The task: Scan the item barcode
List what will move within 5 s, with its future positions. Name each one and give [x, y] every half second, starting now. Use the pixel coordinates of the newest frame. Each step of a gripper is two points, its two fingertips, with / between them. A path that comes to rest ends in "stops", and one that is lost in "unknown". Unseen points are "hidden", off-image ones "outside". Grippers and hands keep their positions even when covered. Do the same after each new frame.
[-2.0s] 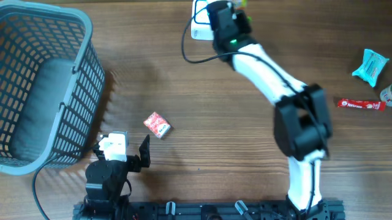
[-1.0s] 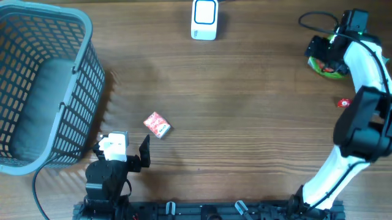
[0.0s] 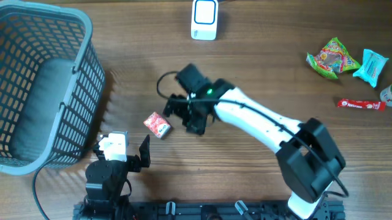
small pink packet: [157, 125] [157, 125] [156, 125] [167, 129] [196, 134] [211, 101] [211, 38] [210, 8] [207, 4] [250, 30] [325, 74]
robot's right gripper: [164, 116]/[186, 129] [162, 117]/[179, 130] [158, 119]/[173, 130] [165, 127]/[165, 128] [212, 127]/[213, 128] [214, 108]/[214, 109] [226, 20]/[227, 20] [216, 1]/[217, 0] [211, 3]/[213, 3] [255, 8]/[257, 8] [339, 83]/[340, 84]

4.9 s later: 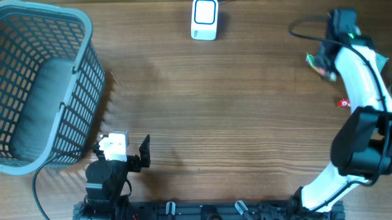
small pink packet: [325, 71] [323, 84] stops
robot's right gripper: [335, 67]/[336, 68] [327, 85]/[354, 99] [334, 46]/[364, 63] [337, 61]/[364, 82] [329, 56]/[369, 55] [311, 100]/[350, 92] [302, 108]/[337, 103] [293, 106]/[323, 109] [287, 110]/[317, 112] stops

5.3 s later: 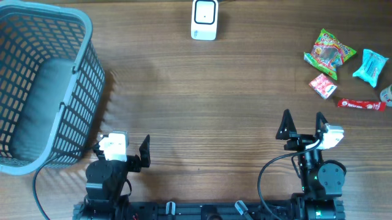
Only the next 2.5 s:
robot's left gripper: [116, 134]/[147, 137] [111, 121]/[144, 125] [106, 116]/[139, 118] stops

